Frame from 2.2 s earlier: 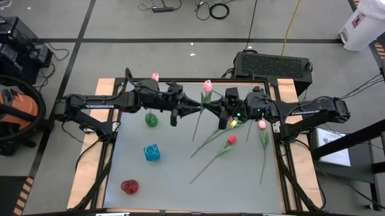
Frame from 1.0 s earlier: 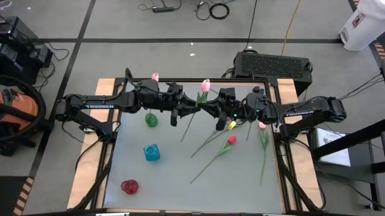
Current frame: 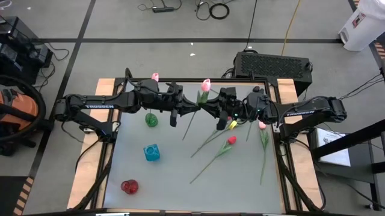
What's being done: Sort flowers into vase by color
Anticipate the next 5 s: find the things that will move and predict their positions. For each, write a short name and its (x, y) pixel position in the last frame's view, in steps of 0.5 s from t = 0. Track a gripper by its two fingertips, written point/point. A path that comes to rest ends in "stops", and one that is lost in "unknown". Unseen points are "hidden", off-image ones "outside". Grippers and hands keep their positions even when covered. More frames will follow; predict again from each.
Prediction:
pink tulip: (199, 106) (180, 95) (152, 83) (119, 77) (113, 81) (126, 86) (133, 88) (137, 88) (141, 88) (145, 89) (146, 89)
robot's left gripper: (199, 108)/(199, 108) (185, 98)/(185, 98) (154, 81)/(154, 81) (119, 76)/(119, 76) (113, 82)/(113, 82) (131, 85)/(131, 86) (135, 87)/(135, 87) (139, 85)/(139, 86) (142, 85)/(142, 86) (146, 86)/(147, 86) (147, 86)/(147, 86)

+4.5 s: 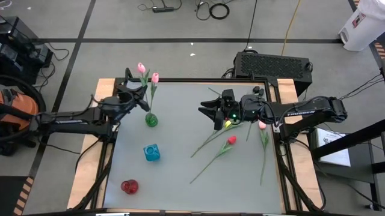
pink tulip: (145, 89) (146, 89) (146, 90) (147, 92) (150, 98) stops
robot's left gripper: (146, 86)/(147, 86) (147, 86)/(147, 86) (147, 88)/(148, 88) (148, 89)/(148, 89) (149, 91)/(153, 94) (145, 92)/(149, 96) (138, 87)/(142, 91) (135, 83)/(140, 87) stops
robot's right gripper: (198, 108)/(200, 104) (198, 108)/(200, 104) (198, 108)/(200, 104) (198, 108)/(200, 104) (198, 108)/(200, 104) (199, 110)/(201, 105) (210, 116)/(213, 112) (244, 120)/(249, 120) (251, 137)/(258, 136) (261, 142)/(268, 140) (263, 148)/(270, 148)

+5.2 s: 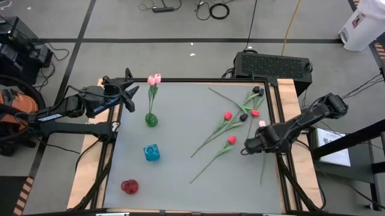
pink tulip: (264, 149) (264, 149) (264, 149) (263, 149) (261, 150) (254, 147) (244, 137) (233, 116) (220, 90) (199, 93) (188, 99)
robot's left gripper: (134, 82)/(139, 87) (134, 82)/(139, 87) (134, 82)/(139, 87) (134, 82)/(139, 87) (134, 82)/(139, 87) (135, 81)/(140, 86) (135, 80)/(140, 85) (137, 79)/(142, 84) (143, 86)/(145, 91) (150, 91)/(150, 95) (170, 96)/(168, 101)
robot's right gripper: (263, 151)/(270, 151) (262, 152)/(269, 152) (262, 153)/(269, 153) (262, 153)/(266, 154) (262, 155)/(262, 155) (256, 152)/(256, 152) (244, 142)/(244, 142) (233, 121)/(233, 121) (218, 97)/(218, 97) (196, 99)/(196, 99) (185, 106)/(185, 106)

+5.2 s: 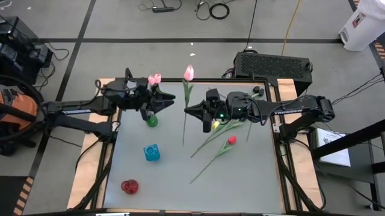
pink tulip: (186, 102) (186, 103) (186, 103) (186, 105) (182, 103) (179, 100) (160, 92) (138, 84) (133, 84) (139, 89) (140, 89)
robot's left gripper: (175, 98)/(173, 102) (186, 102)/(183, 107) (188, 103)/(186, 108) (188, 104)/(187, 108) (187, 106)/(187, 106) (185, 104)/(185, 105) (160, 92)/(160, 92) (133, 84)/(134, 84) (132, 85)/(132, 85) (139, 88)/(139, 88) (139, 88)/(139, 88)

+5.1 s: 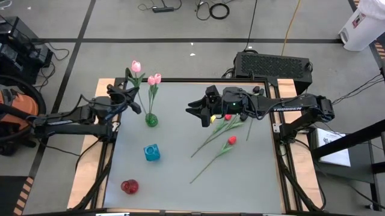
pink tulip: (140, 89) (142, 89) (143, 89) (144, 90) (145, 93) (145, 96) (149, 100) (153, 102) (156, 98) stops
robot's left gripper: (139, 87)/(139, 87) (140, 87)/(140, 87) (142, 87)/(142, 87) (143, 88)/(143, 88) (143, 92)/(143, 92) (144, 95)/(144, 95) (148, 100)/(149, 100) (148, 103)/(152, 106) (146, 102)/(150, 106) (152, 107)/(153, 112) (146, 88)/(146, 94)
robot's right gripper: (186, 109)/(188, 105) (186, 109)/(188, 105) (186, 110)/(189, 106) (186, 110)/(189, 106) (186, 110)/(189, 106) (186, 110)/(189, 106) (186, 110)/(189, 105) (187, 110)/(189, 106) (192, 117)/(195, 113) (207, 131)/(212, 129) (219, 140)/(226, 141)

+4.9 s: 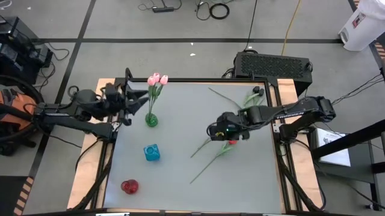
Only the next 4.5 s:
red tulip: (216, 157) (216, 157) (216, 157) (216, 157) (217, 157) (217, 157) (215, 160) (210, 150) (204, 132) (198, 114)
robot's left gripper: (148, 92)/(148, 98) (140, 80)/(141, 87) (140, 80)/(141, 87) (142, 82)/(144, 89) (142, 82)/(144, 89) (142, 82)/(144, 89) (142, 82)/(144, 89) (142, 82)/(144, 89) (148, 89)/(149, 94) (150, 92)/(150, 97)
robot's right gripper: (217, 140)/(224, 140) (220, 147)/(227, 149) (219, 153)/(225, 156) (218, 152)/(225, 155) (218, 148)/(225, 150) (221, 148)/(225, 149) (222, 149)/(222, 149) (219, 148)/(219, 148) (214, 127)/(214, 127) (198, 106)/(198, 106)

